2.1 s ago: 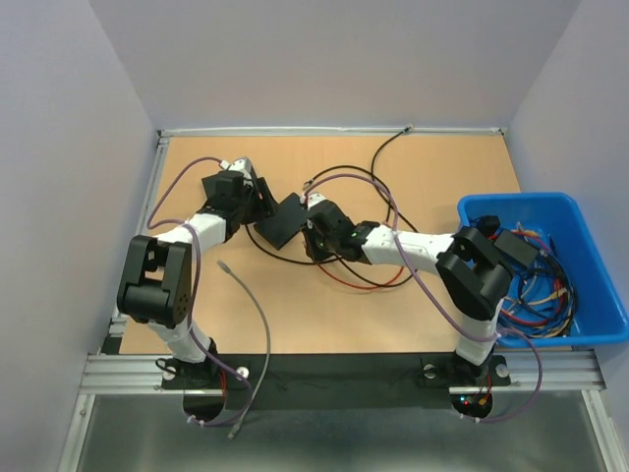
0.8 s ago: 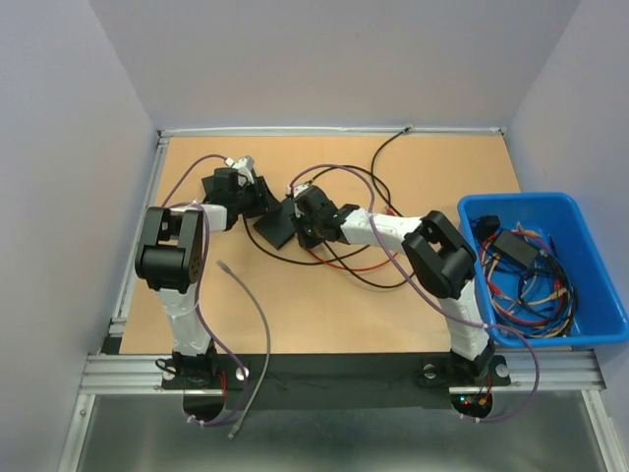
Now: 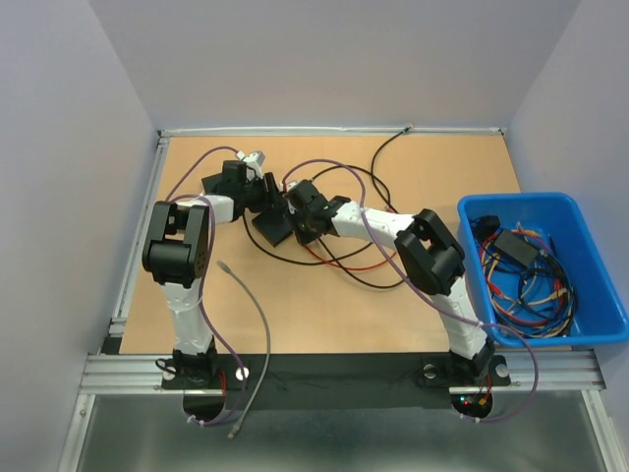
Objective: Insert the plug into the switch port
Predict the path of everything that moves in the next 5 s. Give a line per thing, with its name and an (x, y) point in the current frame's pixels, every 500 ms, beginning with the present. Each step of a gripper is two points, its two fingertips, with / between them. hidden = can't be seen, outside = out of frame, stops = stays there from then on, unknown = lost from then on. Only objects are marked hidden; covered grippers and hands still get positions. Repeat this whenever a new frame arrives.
black network switch: (282, 218) (281, 217) (281, 216) (281, 216) (280, 215) (280, 214) (279, 209) (279, 205) (281, 205) (281, 201) (280, 199)
red ethernet cable: (353, 242) (352, 241) (351, 240) (350, 240) (350, 239) (350, 237) (345, 226) (338, 214) (339, 214) (340, 209) (339, 205)
robot's left gripper: (274, 205)/(287, 203) (274, 204)/(287, 202) (274, 203)/(286, 201) (273, 202)/(286, 200) (273, 202)/(286, 200) (274, 201)/(286, 199) (272, 196)/(285, 195) (271, 194)/(284, 193) (273, 193)/(286, 193) (271, 191)/(284, 191) (268, 189)/(281, 189)
robot's right gripper: (301, 239)/(303, 238) (298, 240)/(301, 239) (299, 238)/(302, 236) (299, 235)/(301, 234) (297, 235)/(299, 233) (297, 233)/(299, 231) (295, 225)/(297, 223) (294, 223)/(297, 222) (297, 221)/(300, 219) (296, 215)/(298, 214) (291, 212)/(293, 211)

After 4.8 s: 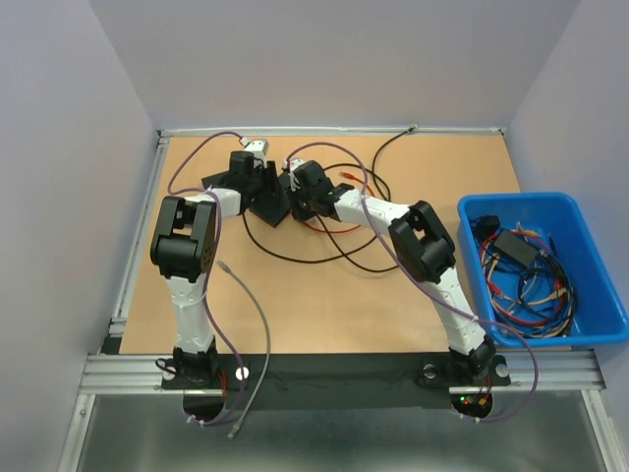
black network switch: (280, 200) (280, 199) (287, 201) (298, 210) (297, 216) stops
red ethernet cable: (339, 206) (338, 203) (342, 206) (352, 212) (356, 217) stops
robot's left gripper: (270, 190)/(283, 190) (268, 189)/(281, 189) (275, 191)/(287, 192) (288, 199)/(299, 199) (281, 205)/(293, 204) (259, 178)/(274, 175) (204, 189)/(223, 181) (186, 214)/(206, 207) (176, 229)/(198, 221) stops
robot's right gripper: (292, 214)/(294, 212) (291, 212)/(294, 211) (299, 215)/(301, 213) (290, 188)/(299, 183) (296, 185)/(308, 180) (265, 231)/(276, 223) (241, 261)/(250, 254) (223, 273)/(231, 266) (223, 268)/(232, 261) (221, 272)/(227, 266) (224, 270)/(226, 268)

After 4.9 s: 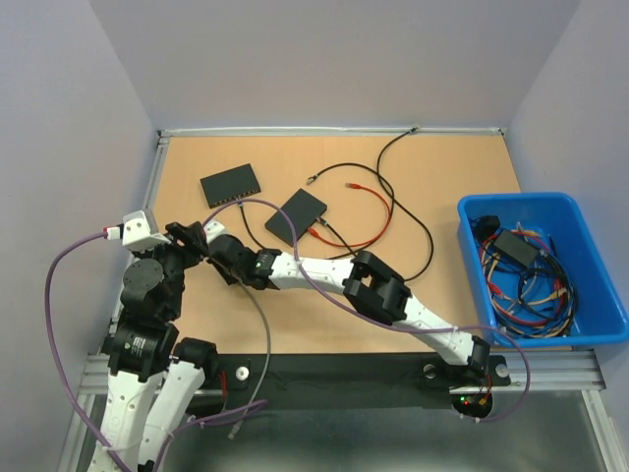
grey ethernet cable: (255, 348) (268, 352) (316, 332) (346, 330) (358, 335) (372, 344) (362, 372) (345, 404) (356, 364) (354, 339) (348, 330)
robot's left gripper: (177, 228)/(199, 221) (181, 225)/(203, 218) (211, 208)/(231, 204) (237, 208)/(254, 205) (250, 208)/(266, 205) (256, 207)/(271, 205) (263, 206)/(278, 204) (290, 222)/(304, 221) (288, 216)/(302, 214) (271, 208)/(284, 204) (272, 206)/(284, 203)
robot's right gripper: (224, 270)/(225, 269) (247, 268)/(249, 267) (290, 235)/(291, 233) (306, 247)/(307, 245) (310, 259)/(311, 257) (314, 279)/(314, 277) (281, 348)/(281, 346) (256, 380)/(256, 377) (296, 295)/(297, 293) (313, 264)/(314, 263) (311, 252)/(312, 251)

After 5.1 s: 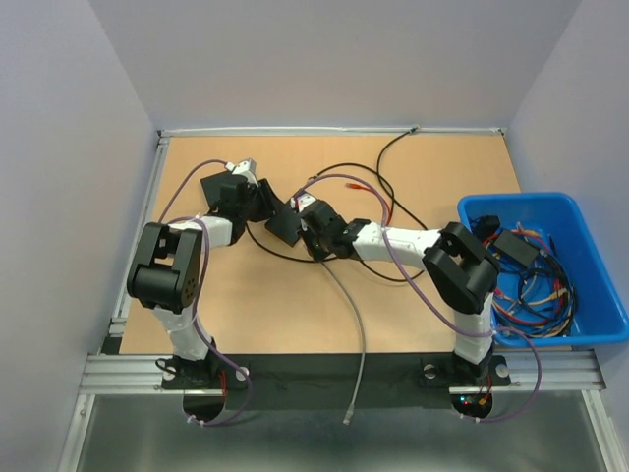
grey ethernet cable: (347, 328) (344, 323) (341, 319) (341, 319) (340, 319) (339, 318) stops
robot's right gripper: (311, 250)/(312, 249) (308, 245)/(309, 244) (304, 243)/(306, 243) (303, 244)/(305, 243) (302, 242)/(303, 241) stops

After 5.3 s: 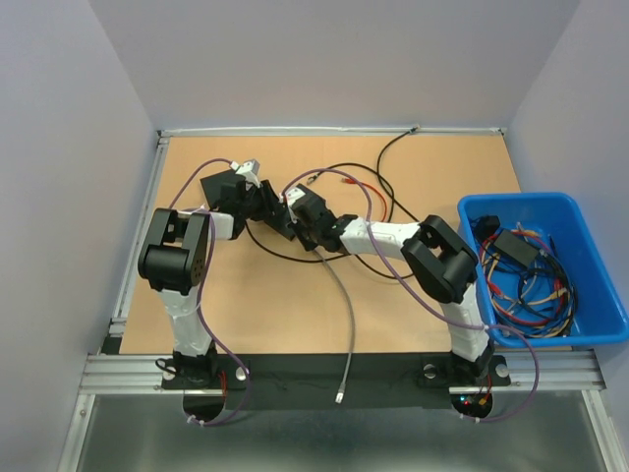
grey ethernet cable: (338, 312) (337, 310) (336, 306) (336, 303) (335, 300) stops
robot's right gripper: (301, 239)/(302, 238) (299, 238)/(301, 236) (298, 236)/(300, 235) (298, 234)/(299, 233) (297, 230)/(299, 229) stops

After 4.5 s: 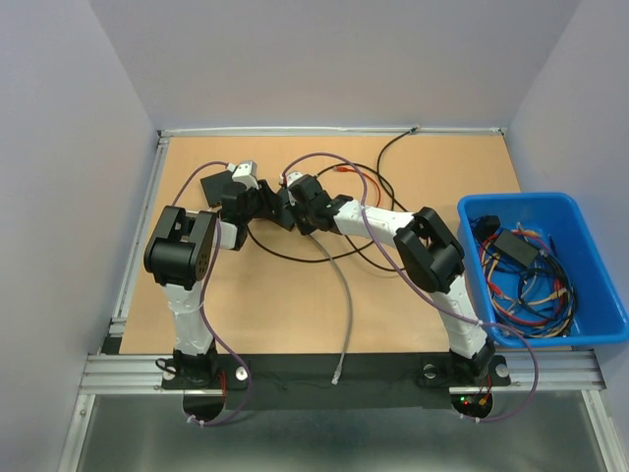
black network switch: (295, 203) (295, 203) (296, 203) (299, 205) (302, 208) (305, 211) (310, 216) (316, 221) stops
red ethernet cable: (349, 201) (349, 201) (350, 201) (352, 203) (354, 204) (356, 206) (362, 210) (369, 215) (373, 217) stops
grey ethernet cable: (334, 295) (334, 295) (336, 296) (340, 297) (343, 299) (347, 301) (353, 307) (360, 315) stops
black S-shaped cable: (388, 208) (388, 208) (389, 209) (390, 209) (392, 210) (395, 210) (398, 213) (402, 216) stops
robot's left gripper: (273, 201)/(283, 200) (273, 202)/(283, 200) (273, 202)/(283, 201) (275, 204)/(285, 202) (279, 208)/(288, 206) (282, 210)/(291, 208) (295, 218)/(303, 217) (298, 221)/(306, 219) (298, 223)/(305, 221) (288, 229)/(297, 227) (253, 211)/(264, 208)
robot's right gripper: (296, 228)/(297, 227) (296, 228)/(297, 227) (296, 228)/(297, 227) (290, 234)/(301, 227) (287, 236)/(302, 226) (289, 238)/(306, 227) (275, 213)/(298, 198) (284, 212)/(309, 197) (318, 232)/(343, 218) (341, 271)/(366, 262) (340, 278)/(365, 269)

